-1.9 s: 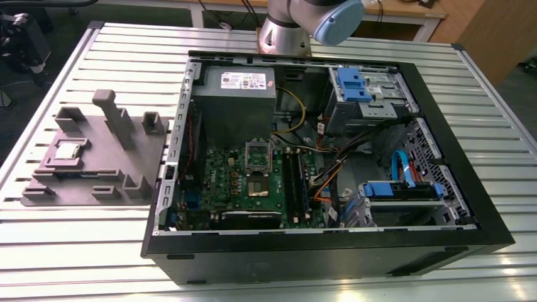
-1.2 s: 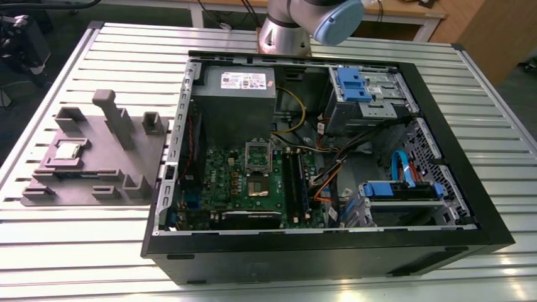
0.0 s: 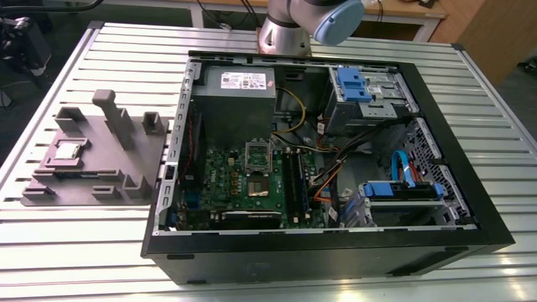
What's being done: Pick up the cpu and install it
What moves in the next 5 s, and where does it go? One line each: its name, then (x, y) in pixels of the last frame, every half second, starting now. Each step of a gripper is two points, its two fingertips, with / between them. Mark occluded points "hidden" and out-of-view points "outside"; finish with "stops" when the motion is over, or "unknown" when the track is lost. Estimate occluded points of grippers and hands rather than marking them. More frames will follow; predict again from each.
gripper: (48, 94)/(7, 94) (49, 94)/(7, 94) (50, 96)/(8, 96) (50, 96)/(9, 96) (51, 98)/(10, 98) (52, 100)/(10, 101) (53, 103)/(12, 103) (54, 104)/(12, 104) (54, 104)/(13, 105) stops

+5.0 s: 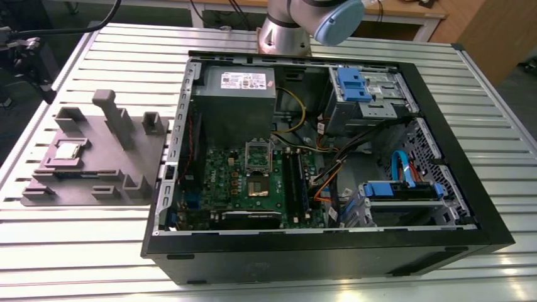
gripper: (56, 107)/(16, 108) (57, 108)/(17, 108) (57, 109)/(17, 109) (57, 109)/(17, 109) (59, 110)/(19, 111) (61, 115)/(21, 116) (62, 119)/(23, 120) (63, 121)/(24, 122) stops

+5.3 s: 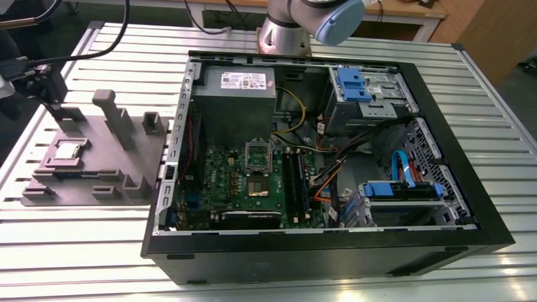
gripper: (66, 124)/(27, 125) (67, 125)/(28, 127) (69, 128)/(31, 129) (71, 132)/(34, 133) (74, 136)/(37, 137) (75, 137)/(38, 139) stops

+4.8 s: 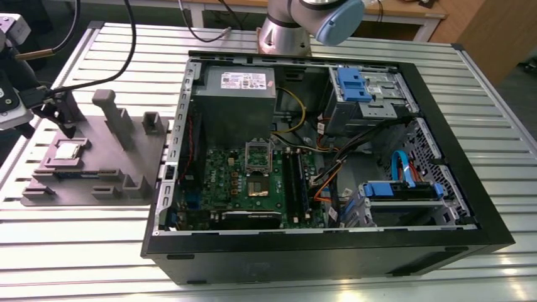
gripper: (77, 141)/(41, 142) (77, 141)/(42, 142) (75, 144)/(47, 145) (76, 145)/(48, 146) (76, 145)/(48, 146) (76, 145)/(48, 146) (78, 144)/(46, 146) (78, 144)/(46, 146) (78, 145)/(46, 146) (79, 146)/(48, 147) (81, 149)/(50, 150)

